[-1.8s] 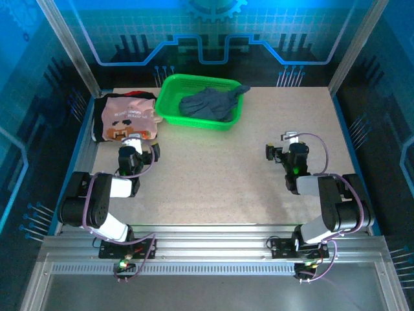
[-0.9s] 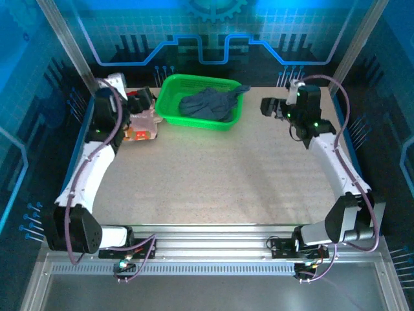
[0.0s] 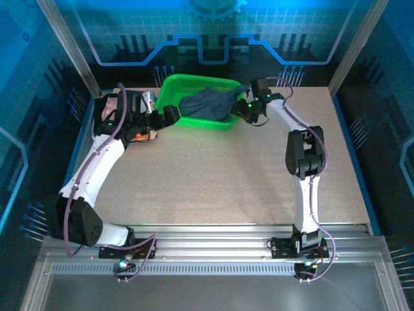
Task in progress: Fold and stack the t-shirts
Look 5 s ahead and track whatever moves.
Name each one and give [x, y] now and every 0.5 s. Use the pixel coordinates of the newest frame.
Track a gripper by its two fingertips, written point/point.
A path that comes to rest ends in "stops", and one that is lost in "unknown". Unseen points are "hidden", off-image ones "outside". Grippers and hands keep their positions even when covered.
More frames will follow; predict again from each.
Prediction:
green plastic basket: [200, 102] [199, 119] [205, 148] [208, 151] [237, 139] [288, 117] [311, 109] [314, 108] stops
dark blue t-shirt: [211, 104] [210, 121] [217, 150] [223, 152] [210, 119] [190, 101] [195, 146] [204, 157] [214, 167] stops
robot's left gripper: [159, 122]/[178, 115] [172, 118]/[193, 114] [191, 146]/[212, 148] [208, 156]/[210, 156] [210, 107]/[211, 106] [182, 85]/[182, 85] [195, 124]/[195, 124] [213, 132]/[213, 132] [191, 124]/[208, 118] [168, 176]/[184, 169] [173, 180]/[184, 174]
robot's right gripper: [232, 114]/[238, 118] [237, 134]/[238, 135] [247, 168]/[249, 168] [250, 172]/[251, 173] [266, 163]/[267, 164] [299, 150]/[299, 151] [309, 140]/[309, 142] [312, 138]/[312, 143] [289, 131]/[300, 151] [237, 174]/[254, 178] [232, 189]/[243, 188]

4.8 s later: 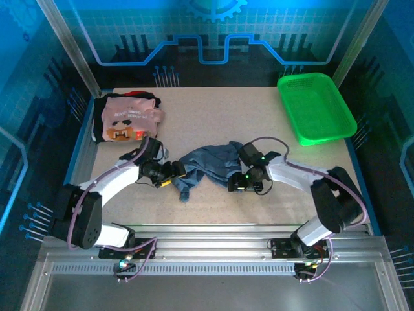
dark blue t-shirt: [214, 167] [212, 167] [211, 148] [211, 126] [227, 115] [213, 125] [194, 140] [204, 142] [207, 142] stops
robot's left gripper: [170, 181]/[184, 174] [179, 176]/[180, 176] [167, 130]/[168, 130] [148, 100]/[149, 100] [152, 83]/[153, 83] [146, 85]/[147, 85] [157, 93]/[157, 93] [169, 114]/[187, 108] [182, 161]/[198, 157] [192, 167]/[203, 162] [194, 167]/[200, 165]
robot's right gripper: [232, 189]/[246, 190] [239, 186]/[241, 186] [245, 140]/[245, 140] [290, 102]/[290, 102] [315, 70]/[315, 70] [247, 125]/[247, 126] [232, 146]/[233, 146] [239, 162]/[239, 162] [248, 151]/[249, 153] [252, 151]/[253, 153] [253, 151]/[255, 153]

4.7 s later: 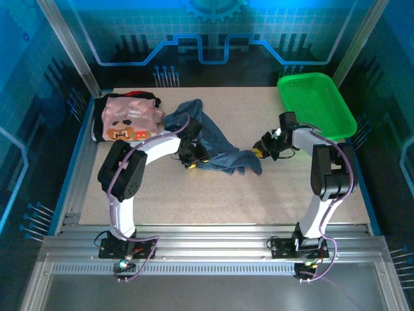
dark blue t-shirt: [208, 141] [207, 140] [205, 139] [199, 143] [188, 157] [190, 155] [192, 158] [192, 159] [191, 157] [189, 152] [186, 149]
robot's left gripper: [195, 165]/[205, 161] [194, 166]/[196, 166] [175, 151]/[175, 151] [157, 131]/[157, 130] [135, 129]/[135, 129] [161, 136]/[168, 135] [192, 192]/[206, 191] [197, 213]/[209, 212] [203, 210]/[204, 210] [169, 182]/[169, 182] [140, 180]/[140, 180]
robot's right gripper: [253, 151]/[254, 153] [254, 150]/[255, 151] [254, 153]/[255, 154] [234, 173]/[235, 174] [213, 183]/[214, 184] [207, 163]/[211, 166] [226, 155]/[240, 163] [240, 164]/[255, 170] [240, 168]/[255, 174] [233, 180]/[247, 185] [225, 189]/[235, 188]

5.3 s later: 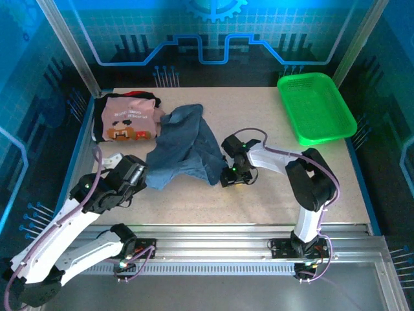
dark blue t-shirt: [184, 149] [182, 150] [201, 161] [205, 168] [208, 171] [208, 171] [210, 160] [214, 143] [218, 126] [223, 109] [205, 80]
robot's left gripper: [134, 180]/[134, 180] [126, 179]/[126, 179] [119, 176]/[120, 176] [135, 188]/[136, 188] [150, 189]/[150, 189] [150, 189]/[150, 189] [150, 138]/[150, 138] [120, 57]/[120, 57] [118, 50]/[118, 50] [148, 22]/[148, 22] [122, 7]/[122, 7]
robot's right gripper: [226, 186]/[236, 184] [234, 178]/[234, 178] [275, 165]/[275, 165] [272, 184]/[279, 185] [268, 182]/[279, 189] [272, 189]/[276, 192] [290, 126]/[290, 127] [330, 74]/[330, 74] [339, 72]/[339, 72] [314, 44]/[314, 44] [311, 41]/[311, 41]

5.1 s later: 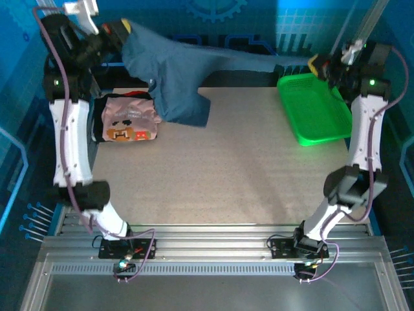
dark blue t-shirt: [201, 74] [223, 125] [220, 152] [220, 153] [220, 152] [219, 150] [216, 147] stops
robot's left gripper: [126, 23]/[127, 23] [156, 180]/[156, 180] [140, 205]/[156, 188] [136, 176]/[153, 160] [157, 168]/[161, 165] [154, 175]/[158, 172] [148, 167]/[158, 158] [144, 180]/[159, 166] [149, 207]/[163, 195] [161, 203]/[169, 196] [167, 197]/[167, 197]
robot's right gripper: [309, 63]/[309, 63] [292, 172]/[292, 172] [290, 180]/[299, 194] [293, 163]/[305, 177] [278, 174]/[282, 177] [278, 157]/[282, 159] [267, 141]/[278, 148] [286, 135]/[302, 146] [288, 171]/[301, 184] [287, 173]/[299, 185] [292, 184]/[295, 186]

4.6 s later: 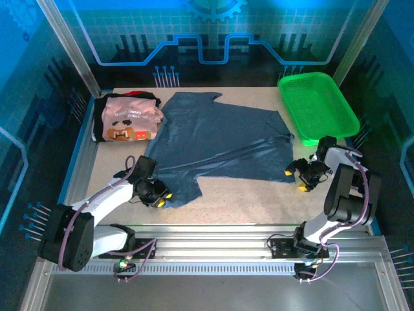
dark blue t-shirt: [215, 145] [216, 146] [218, 148] [220, 158] [221, 152] [222, 148] stops
robot's left gripper: [164, 201]/[169, 196] [166, 197]/[166, 197] [154, 195]/[154, 195] [149, 198]/[149, 197] [154, 163]/[154, 163] [160, 143]/[160, 143] [164, 131]/[169, 129] [147, 131]/[165, 118] [147, 169]/[159, 158] [146, 170]/[156, 163] [147, 171]/[147, 171]
robot's right gripper: [287, 174]/[298, 186] [294, 185]/[294, 185] [304, 182]/[304, 182] [308, 193]/[308, 193] [306, 177]/[307, 177] [305, 169]/[305, 169] [300, 158]/[306, 163] [298, 144]/[314, 156] [284, 179]/[296, 191] [289, 182]/[296, 189] [298, 185]/[298, 186]

